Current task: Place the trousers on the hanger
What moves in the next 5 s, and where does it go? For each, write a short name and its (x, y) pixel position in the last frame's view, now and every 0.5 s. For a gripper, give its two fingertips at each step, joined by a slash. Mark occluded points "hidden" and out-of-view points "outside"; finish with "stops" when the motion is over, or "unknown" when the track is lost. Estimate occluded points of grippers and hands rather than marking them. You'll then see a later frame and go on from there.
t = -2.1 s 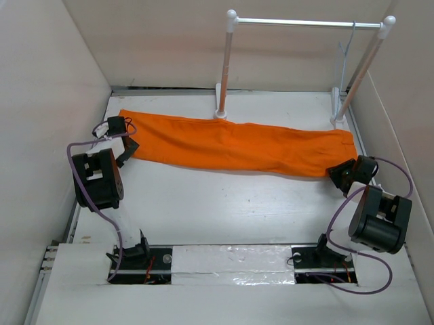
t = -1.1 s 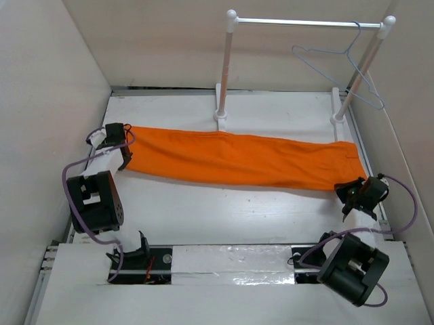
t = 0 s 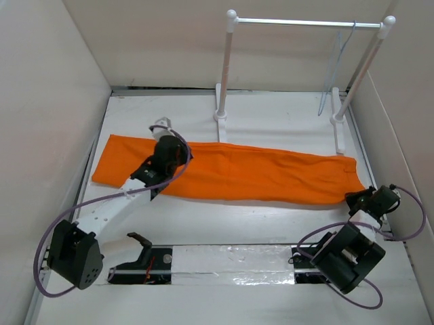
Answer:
orange trousers: (229, 171) (210, 170) (193, 168) (212, 162) (219, 164) (212, 169) (203, 175) (200, 178) stops
robot's left gripper: (187, 148)/(189, 148) (206, 173)/(208, 172) (213, 187)/(215, 187) (234, 189)/(236, 189) (274, 183)/(276, 183) (187, 136)/(190, 135) (136, 144)/(140, 141) (177, 160)/(183, 158) (215, 178)/(221, 178) (245, 166)/(253, 167) (250, 170)/(258, 171)
robot's right gripper: (348, 193)/(348, 193) (299, 164)/(299, 164) (262, 151)/(262, 151) (288, 117)/(288, 117) (298, 113)/(298, 113) (236, 112)/(236, 112) (146, 161)/(158, 151) (202, 161)/(202, 161) (247, 191)/(247, 191) (252, 196)/(254, 195) (250, 200)/(255, 197)

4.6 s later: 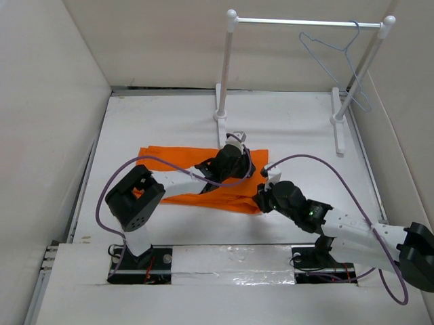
robot's left gripper: (247, 167)/(255, 168) (250, 171)/(258, 172) (251, 171)/(259, 172) (250, 172)/(258, 173) (251, 172)/(259, 172) (246, 170)/(251, 171) (242, 191)/(247, 191) (250, 211)/(253, 212) (249, 204)/(251, 204) (250, 201)/(253, 202) (235, 198)/(238, 200)
robot's right gripper: (252, 197)/(254, 196) (250, 200)/(255, 197) (248, 203)/(255, 199) (253, 207)/(253, 207) (249, 220)/(255, 217) (257, 203)/(257, 203) (256, 204)/(256, 204) (298, 134)/(298, 134) (335, 75)/(364, 77) (345, 82)/(370, 86) (339, 91)/(339, 91)

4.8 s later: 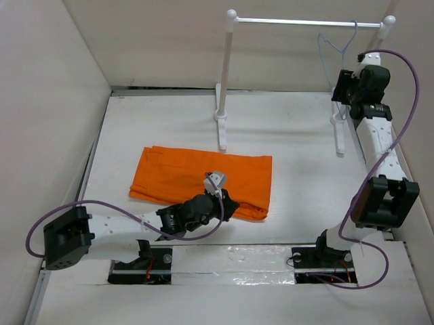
light blue wire hanger: (336, 70) (342, 66) (337, 80) (314, 122) (299, 146) (296, 148) (297, 152) (285, 171) (272, 192) (267, 199) (265, 195)
robot's left gripper: (237, 202)/(239, 203) (234, 202)/(237, 203) (241, 187)/(249, 191) (271, 153)/(285, 158) (291, 139)/(305, 144) (298, 128)/(309, 132) (298, 131)/(301, 132) (278, 151)/(281, 152) (263, 179)/(265, 179) (261, 181)/(263, 181) (258, 176)/(261, 175)
robot's right gripper: (336, 90)/(350, 91) (341, 86)/(341, 86) (338, 92)/(338, 92) (307, 146)/(307, 146) (299, 166)/(299, 166) (295, 169)/(295, 169) (294, 170)/(294, 170) (283, 177)/(299, 173) (279, 185)/(279, 185) (270, 191)/(275, 190) (259, 194)/(263, 193)

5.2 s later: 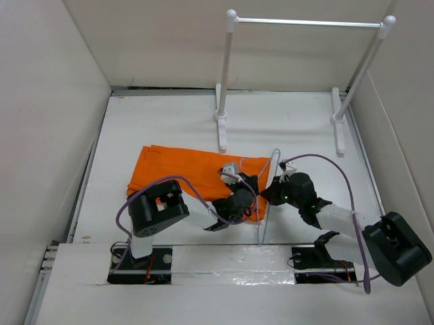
orange trousers: (200, 181) (215, 182) (222, 182) (225, 182) (227, 181) (229, 181) (235, 181) (239, 177) (248, 167) (252, 155) (284, 116)
light blue wire hanger: (264, 193) (241, 190) (226, 193) (223, 190) (223, 185) (223, 180) (230, 179) (236, 171) (248, 153) (259, 131) (287, 87)
robot's left gripper: (253, 175)/(256, 175) (231, 173)/(233, 172) (216, 176)/(218, 176) (209, 171)/(212, 171) (213, 170)/(216, 170) (222, 159)/(225, 159) (230, 156)/(233, 156) (233, 151)/(236, 152) (250, 123)/(256, 124) (248, 85)/(273, 88) (233, 118)/(255, 122)
robot's right gripper: (261, 193)/(261, 193) (277, 188)/(277, 188) (287, 186)/(287, 186) (287, 187)/(287, 187) (285, 186)/(288, 186) (265, 164)/(265, 164) (219, 197)/(227, 190) (223, 191)/(223, 191) (231, 170)/(231, 170) (251, 140)/(251, 140) (273, 86)/(273, 86)

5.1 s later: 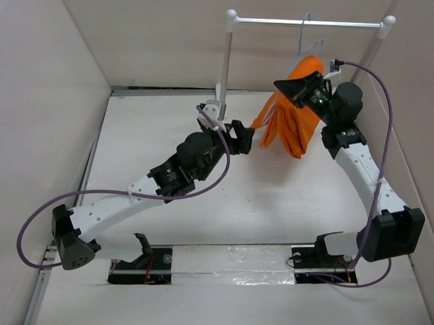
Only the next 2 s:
orange trousers: (291, 108) (284, 102) (290, 99) (295, 99) (298, 100)
light blue wire hanger: (293, 79) (292, 72) (299, 68) (305, 69) (310, 72)
robot's left gripper: (232, 124)/(253, 128) (209, 135)/(230, 138) (208, 144)/(228, 147) (209, 148)/(229, 150) (208, 149)/(228, 151)
robot's right gripper: (275, 82)/(275, 82) (278, 77)/(278, 77) (285, 74)/(285, 74) (296, 74)/(296, 74) (303, 67)/(310, 75)

